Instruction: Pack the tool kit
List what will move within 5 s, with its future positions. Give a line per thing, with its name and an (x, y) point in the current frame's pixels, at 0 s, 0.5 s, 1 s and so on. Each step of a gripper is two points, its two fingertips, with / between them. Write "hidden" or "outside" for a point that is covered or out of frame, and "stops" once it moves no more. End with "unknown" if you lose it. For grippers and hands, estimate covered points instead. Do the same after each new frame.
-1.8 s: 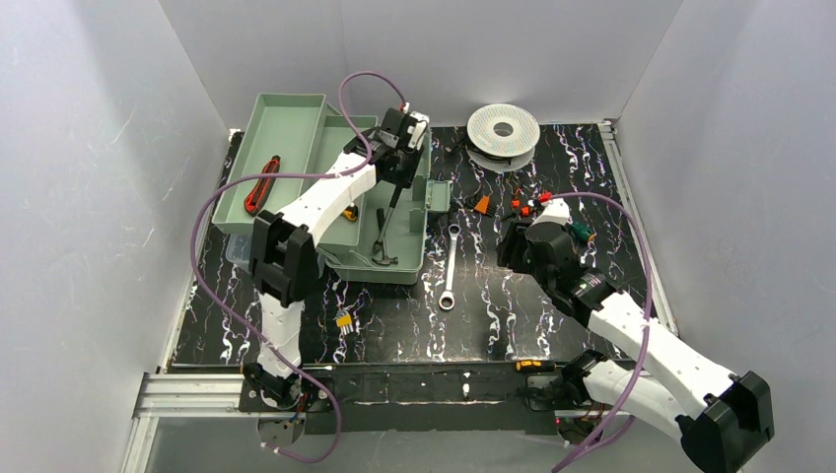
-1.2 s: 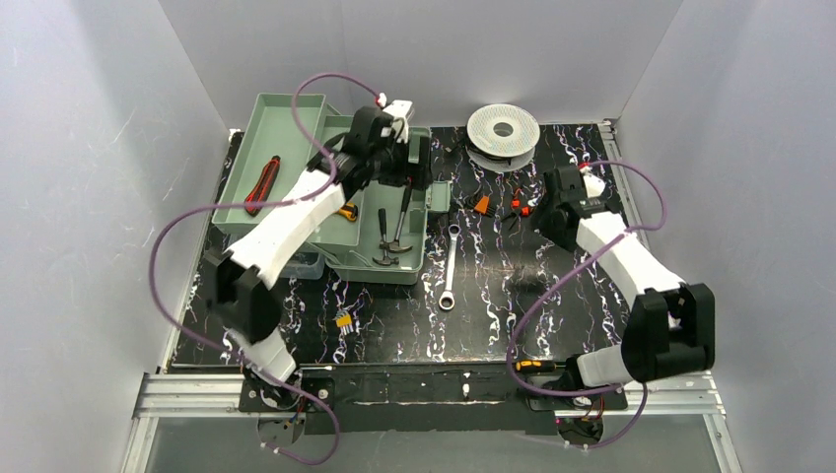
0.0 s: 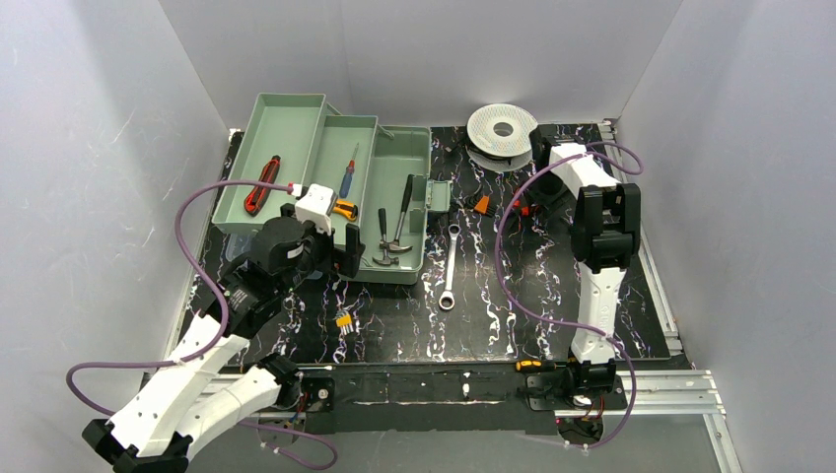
red and black pliers: (520, 210) (520, 214) (521, 215) (524, 214) (521, 213) (493, 213) (407, 193) (366, 166) (363, 174) (388, 197) (383, 222)
robot's left gripper: (326, 229)/(364, 244) (322, 228)/(361, 243) (327, 229)/(365, 246) (330, 230)/(367, 248) (330, 230)/(367, 248) (332, 230)/(368, 250) (324, 229)/(363, 243) (294, 226)/(336, 236) (294, 227)/(336, 236) (295, 227)/(338, 236) (311, 228)/(351, 241)
robot's right gripper: (533, 205)/(546, 219) (539, 208)/(540, 208) (538, 210)/(540, 211) (529, 205)/(538, 215) (529, 217)/(530, 218) (496, 203)/(497, 204) (408, 174)/(409, 174) (368, 161)/(369, 161) (392, 178)/(393, 178) (385, 195)/(407, 204) (433, 185)/(456, 191)

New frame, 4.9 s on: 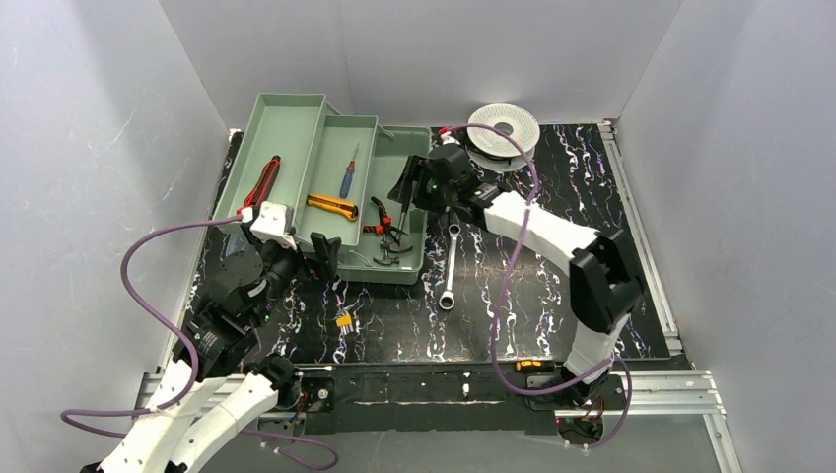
hex key set in orange holder: hidden hidden (479, 204) (480, 204) (482, 209) (486, 219) (466, 181) (431, 195) (426, 197) hidden hidden
robot's left gripper: (298, 227)/(340, 237) (323, 232)/(361, 248) (335, 236)/(370, 254) (338, 237)/(373, 255) (339, 237)/(374, 256) (340, 237)/(374, 256) (376, 232)/(406, 247) (414, 206)/(439, 219) (425, 200)/(435, 205) (424, 201)/(424, 202) (350, 165)/(351, 165)
robot's right gripper: (391, 193)/(415, 200) (467, 196)/(495, 200) (463, 206)/(490, 195) (472, 213)/(494, 198) (469, 208)/(485, 197) (479, 222)/(494, 214) (451, 173)/(466, 173) (425, 183)/(433, 193) (418, 183)/(426, 194) (416, 189)/(427, 201) (463, 178)/(480, 193)

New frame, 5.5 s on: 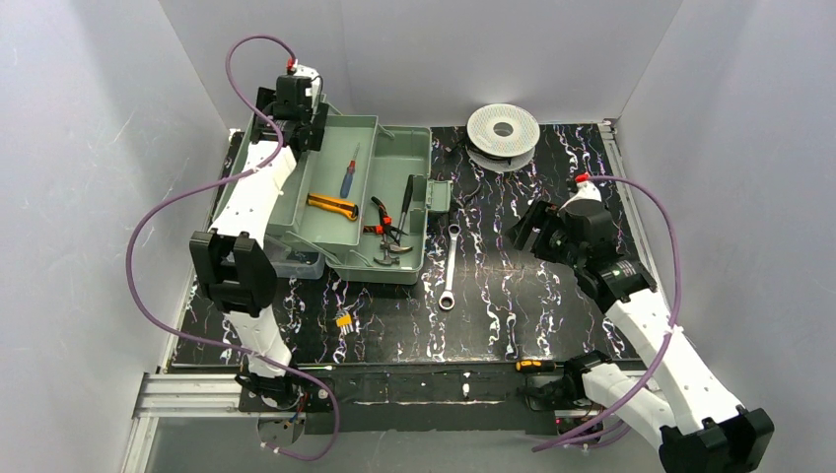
stubby green screwdriver: hidden hidden hidden (579, 231) (579, 231) (579, 231) (577, 229) (557, 218) (503, 202) (425, 198) (403, 231)
robot's left gripper: (267, 128)/(305, 137) (335, 154)/(377, 168) (362, 229)/(395, 246) (361, 237)/(392, 258) (356, 235)/(389, 256) (353, 234)/(386, 255) (351, 233)/(385, 255) (350, 233)/(384, 255) (341, 230)/(377, 249) (311, 223)/(353, 235) (311, 222)/(352, 236)
robot's right gripper: (508, 230)/(538, 240) (516, 239)/(549, 245) (531, 239)/(565, 244) (555, 246)/(584, 259) (569, 232)/(597, 246) (566, 227)/(595, 243) (566, 224)/(591, 239) (550, 220)/(572, 232) (472, 204)/(494, 207) (398, 196)/(418, 188) (389, 218)/(413, 203)

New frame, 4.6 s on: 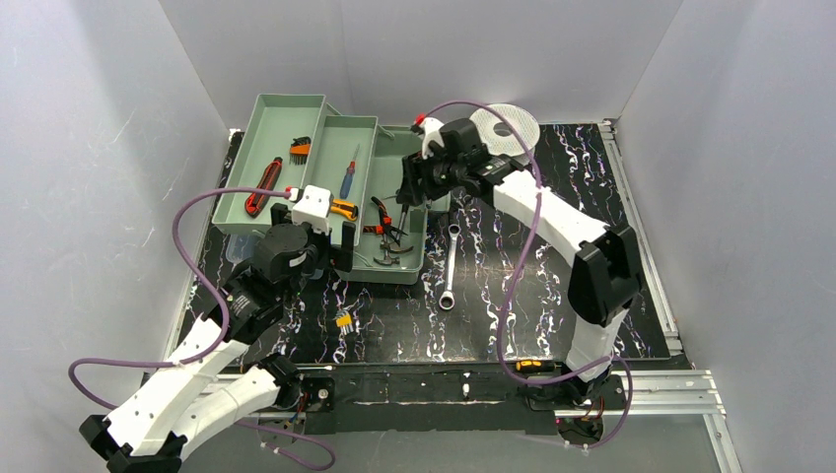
green toolbox with clear lid: (327, 189) (327, 189) (327, 189) (327, 189) (327, 189) (343, 195) (359, 201) stops
black-handled claw hammer: (402, 217) (402, 217) (402, 217) (402, 217) (402, 217) (416, 219) (431, 222) stops
red and black pliers: (383, 222) (383, 222) (383, 222) (383, 222) (383, 222) (397, 226) (411, 230) stops
hex key set in orange holder: (300, 150) (300, 150) (300, 150) (300, 150) (300, 150) (313, 155) (326, 161) stops
stubby green screwdriver: (402, 197) (404, 242) (406, 256) (406, 256) (406, 256) (422, 261) (439, 265) stops
robot's left gripper: (311, 223)/(353, 235) (311, 223)/(353, 236) (317, 223)/(357, 239) (326, 221)/(366, 235) (311, 212)/(355, 220) (281, 204)/(324, 200) (228, 209)/(264, 187) (204, 201)/(228, 171) (203, 235)/(213, 203) (239, 237)/(244, 210) (276, 237)/(281, 226)
robot's right gripper: (396, 199)/(416, 190) (391, 216)/(415, 202) (424, 191)/(454, 184) (447, 221)/(475, 225) (427, 217)/(452, 222) (408, 219)/(429, 223) (435, 227)/(437, 228) (455, 232)/(458, 232) stops

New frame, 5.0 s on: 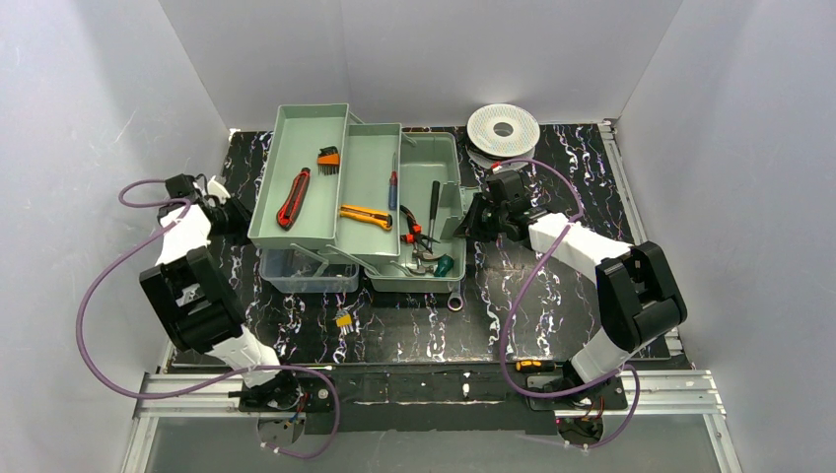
green toolbox with clear lid: (361, 201) (362, 201) (364, 196) (372, 190) (382, 187) (400, 197) stops
hex key set in orange holder: (329, 161) (336, 158) (361, 152) (384, 154) hidden hidden (425, 174) stops
robot's left gripper: (272, 232)/(273, 231) (268, 220)/(268, 220) (271, 194)/(271, 194) (315, 163)/(316, 163) (372, 162)/(378, 166) (462, 185)/(495, 205) (383, 163)/(411, 161) (352, 171)/(377, 164) (362, 181)/(385, 171) stops
robot's right gripper: (455, 234)/(457, 234) (455, 234)/(457, 234) (453, 234)/(455, 234) (436, 235)/(450, 237) (478, 187)/(501, 196) (535, 187)/(561, 203) (501, 211)/(515, 222) (483, 218)/(483, 218) (453, 212)/(453, 212) stops

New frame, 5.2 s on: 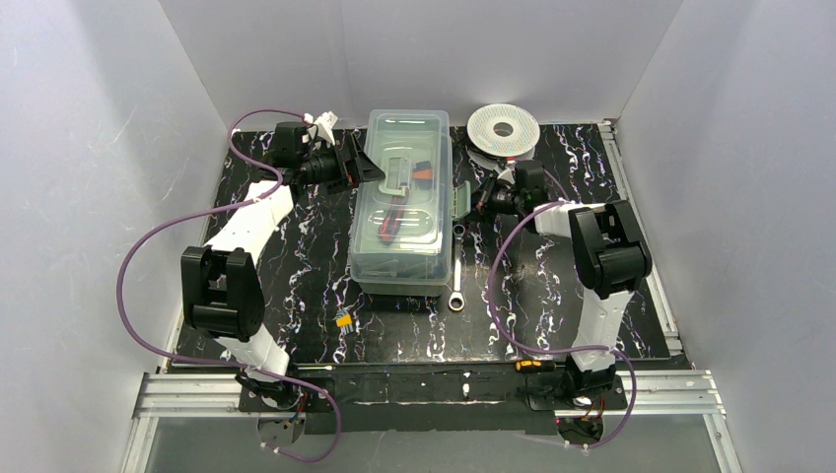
robot's left gripper: (366, 183)/(386, 176) (366, 184)/(387, 178) (366, 184)/(387, 178) (366, 184)/(387, 178) (367, 184)/(388, 178) (365, 183)/(389, 179) (313, 188)/(348, 182) (288, 257)/(324, 252) (291, 237)/(326, 238) stops
robot's right gripper: (449, 210)/(449, 210) (456, 208)/(456, 208) (469, 211)/(469, 211) (472, 216)/(472, 216) (457, 222)/(457, 222) (460, 218)/(460, 218) (515, 195)/(537, 200) (532, 231)/(566, 232) (559, 228)/(586, 233) stops

